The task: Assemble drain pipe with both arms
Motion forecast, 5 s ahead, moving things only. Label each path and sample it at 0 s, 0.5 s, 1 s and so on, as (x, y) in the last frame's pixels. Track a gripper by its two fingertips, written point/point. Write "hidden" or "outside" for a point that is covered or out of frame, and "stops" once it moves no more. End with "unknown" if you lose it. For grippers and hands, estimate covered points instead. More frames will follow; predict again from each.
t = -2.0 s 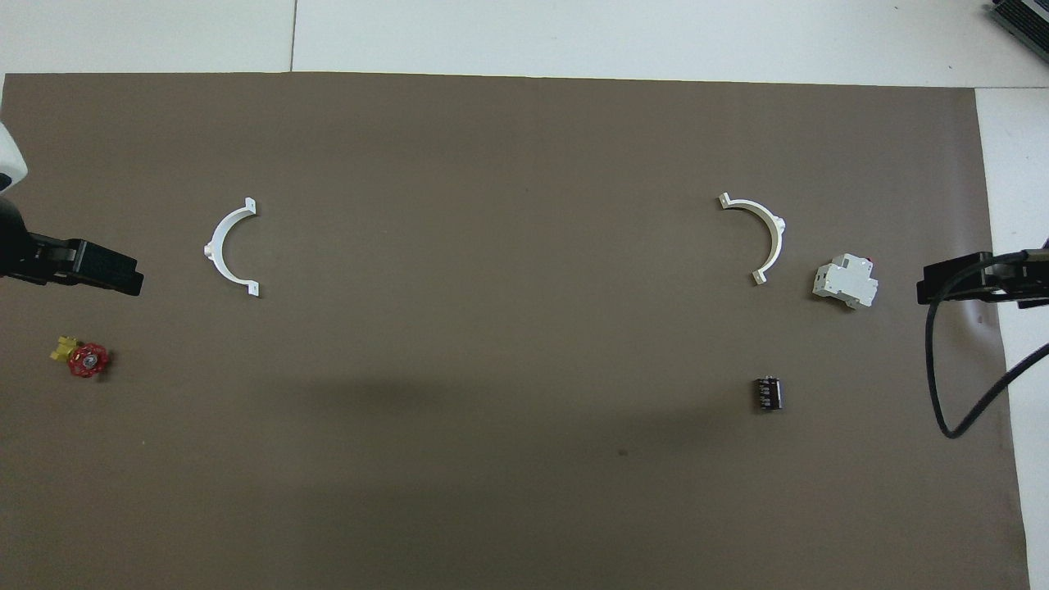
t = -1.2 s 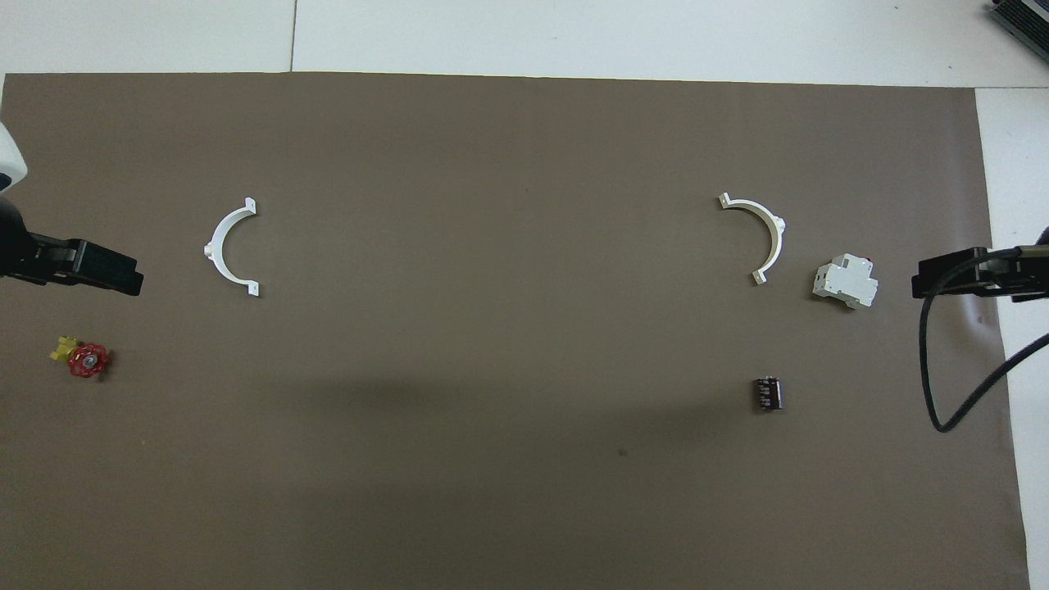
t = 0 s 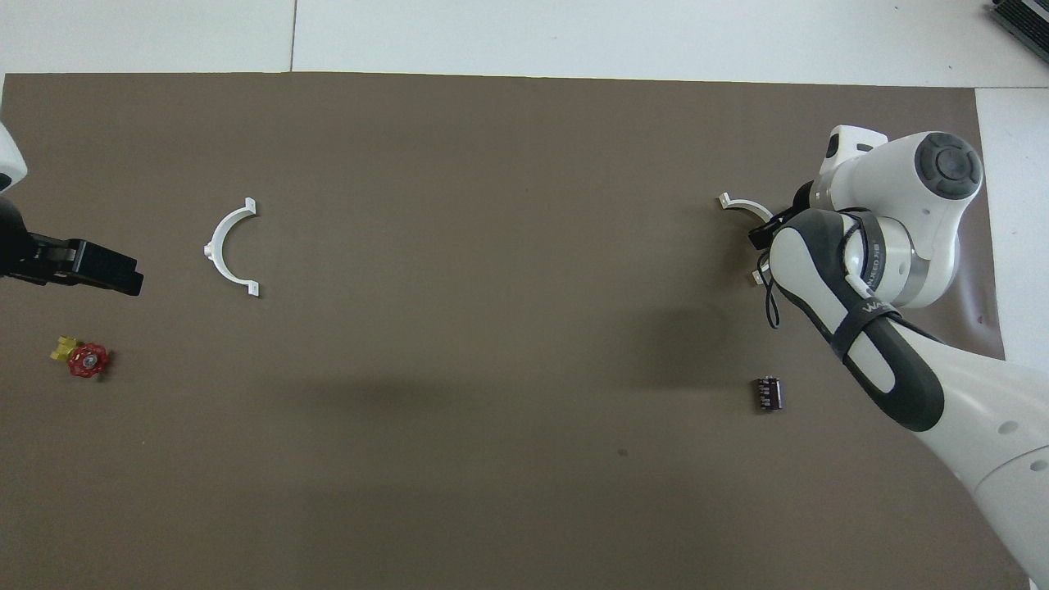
white half-ring pipe clamp: (756, 238) (755, 238) (746, 241) (647, 266) (579, 283) (515, 315) (511, 318) stops
robot's left gripper: (130, 283)/(42, 274) (130, 283)/(42, 274) (130, 283)/(42, 274) (130, 283)/(42, 274) (120, 284)/(31, 277) (141, 267)/(58, 262) (179, 252)/(108, 249) (204, 250)/(143, 250) (230, 248)/(180, 248) (221, 248)/(195, 248) (215, 246)/(203, 246)
robot's right gripper: (800, 206)/(758, 234) (782, 221)/(771, 229) (777, 213)/(765, 217) (682, 251)/(668, 252) (588, 288)/(575, 289) (542, 311)/(529, 312) (537, 317)/(524, 318) (536, 323)/(523, 323) (538, 323)/(523, 323) (563, 306)/(506, 307) (721, 241)/(649, 235)

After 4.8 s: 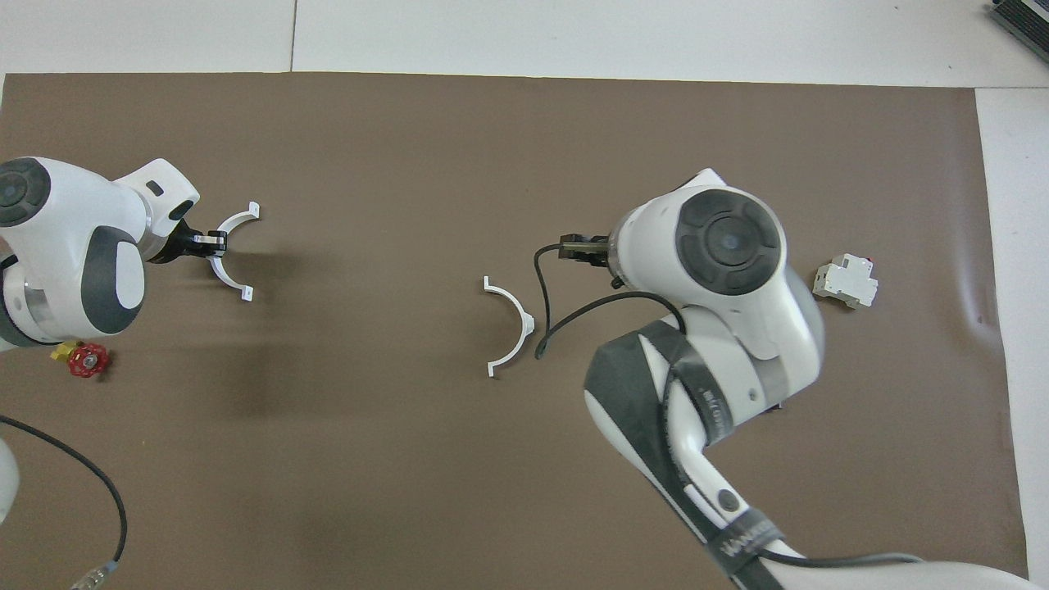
white half-ring pipe clamp: (233, 251) (235, 248) (310, 262) (377, 280) (422, 305) (446, 318) (455, 322) (460, 326) stops
robot's left gripper: (214, 247)/(202, 247) (218, 247)/(205, 247) (304, 257)/(291, 257) (381, 289)/(369, 290) (423, 309)/(411, 309) (434, 313)/(422, 313) (445, 319)/(433, 319) stops
robot's right gripper: (655, 258)/(587, 250) (855, 240)/(777, 236) (1010, 272)/(916, 267) (1029, 295)/(931, 291) (1011, 295)/(915, 291) stops

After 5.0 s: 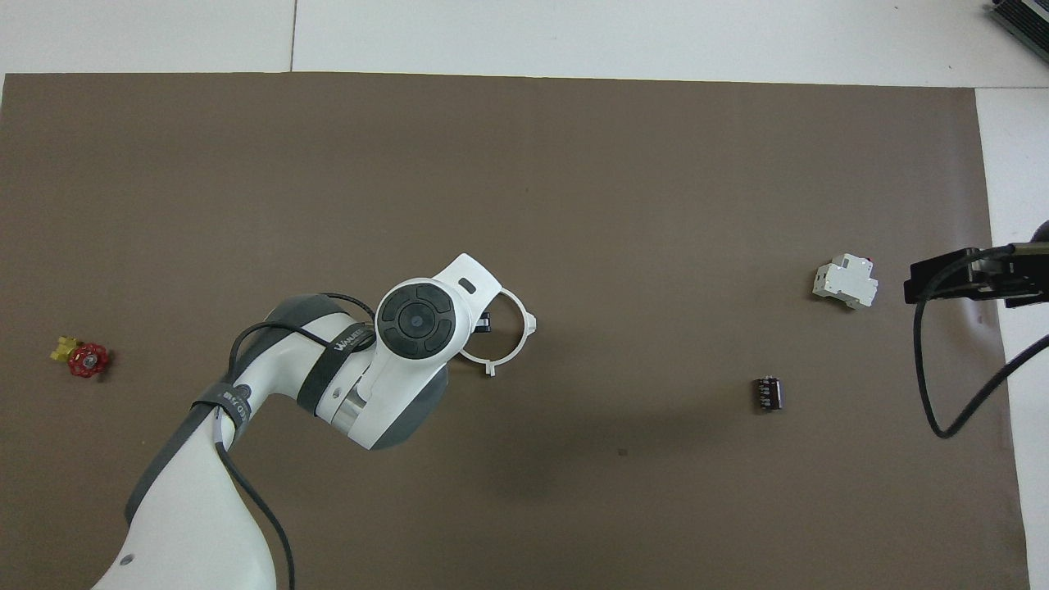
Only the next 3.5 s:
robot's left gripper: (451, 322)/(439, 322) (470, 319)/(421, 321) (440, 302)/(379, 306) (344, 293)/(276, 289) (241, 281)/(170, 271) (139, 265)/(55, 256) (97, 262)/(8, 254) (92, 274)/(4, 265)

